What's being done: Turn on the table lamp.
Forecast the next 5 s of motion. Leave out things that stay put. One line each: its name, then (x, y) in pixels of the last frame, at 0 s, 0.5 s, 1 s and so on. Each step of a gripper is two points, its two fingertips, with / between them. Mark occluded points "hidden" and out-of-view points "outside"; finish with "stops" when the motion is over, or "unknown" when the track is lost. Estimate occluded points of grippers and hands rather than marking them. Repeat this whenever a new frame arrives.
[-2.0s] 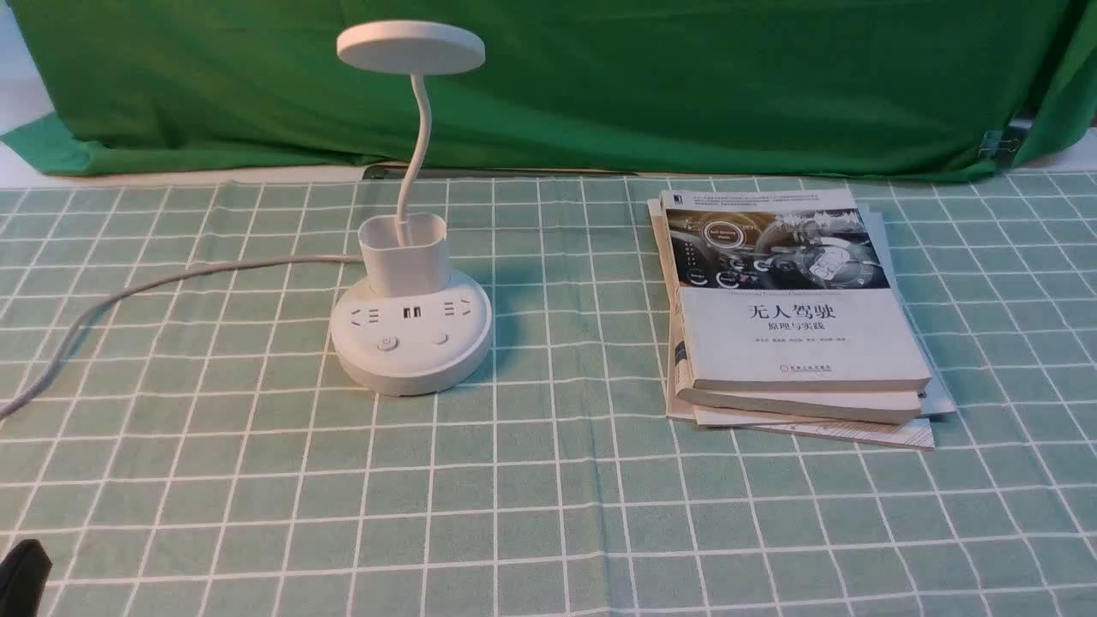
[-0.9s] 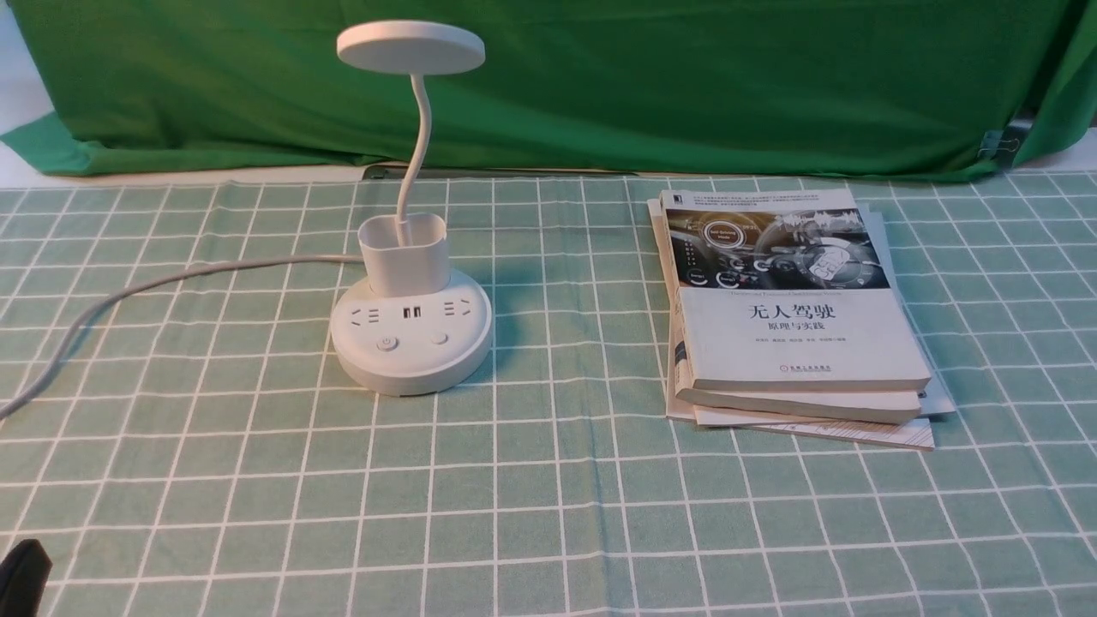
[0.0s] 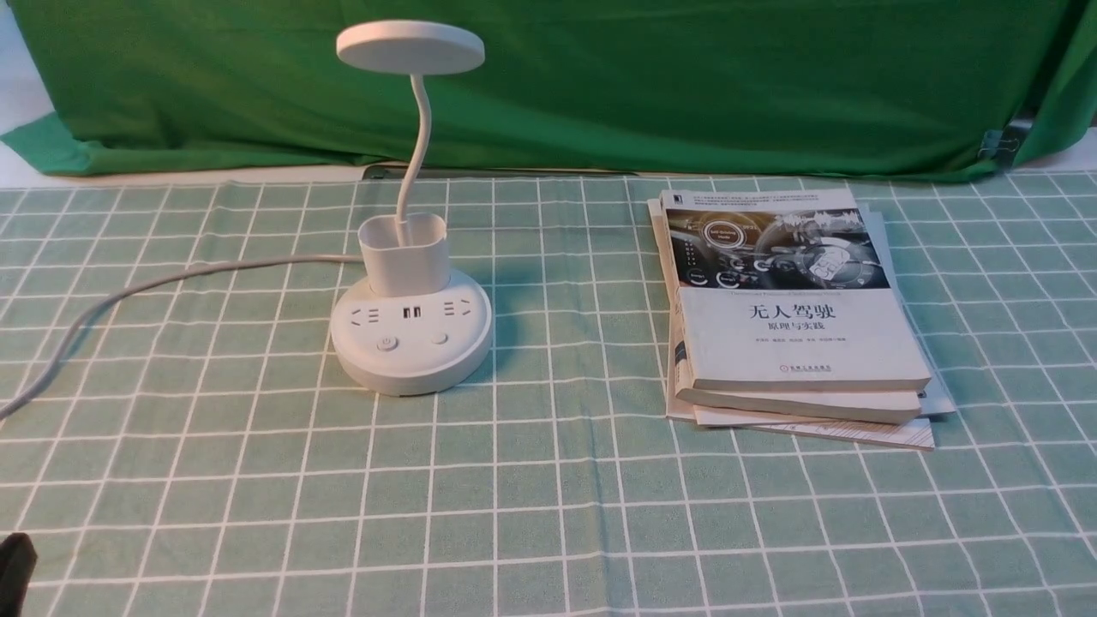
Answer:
robot's left gripper: outside/(36, 547) outside outside outside (119, 406)/(120, 406) (421, 378)/(421, 378) (463, 306)/(463, 306) (471, 318)/(472, 318) (478, 318)/(479, 318) (468, 319)/(468, 319) (468, 322)/(468, 322)

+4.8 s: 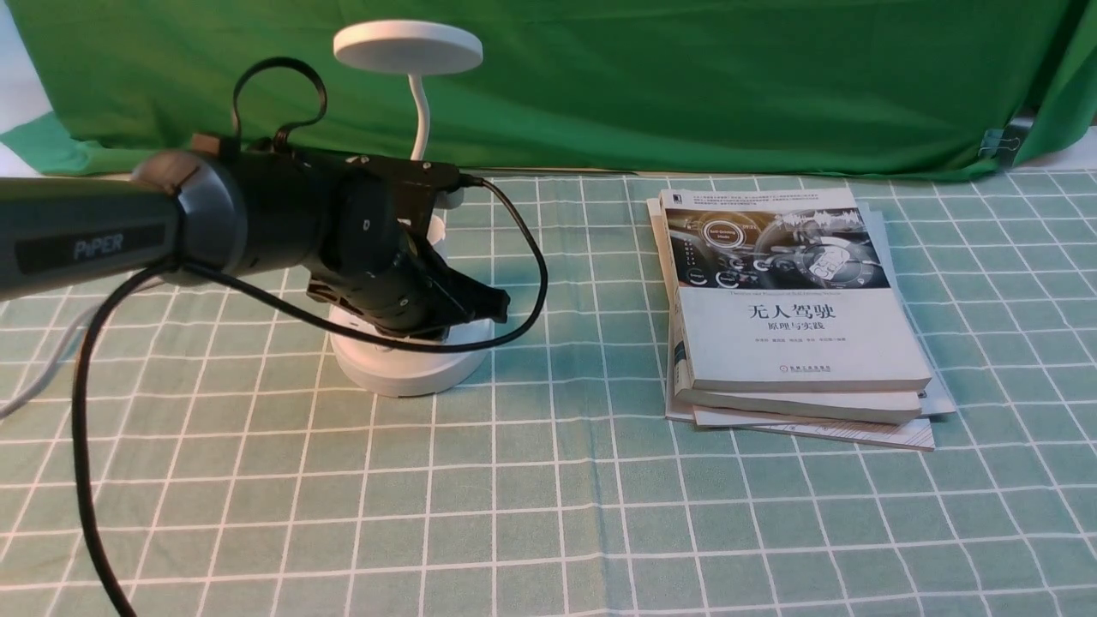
robot's left gripper: (468, 321)/(468, 321) (468, 331)/(468, 331) (461, 307)/(461, 307) (402, 323)/(402, 323) (168, 322)/(169, 323) (157, 396)/(158, 396) (116, 331)/(117, 331) (106, 335)/(107, 335) outside (10, 503)/(10, 504) (19, 553)/(20, 553)

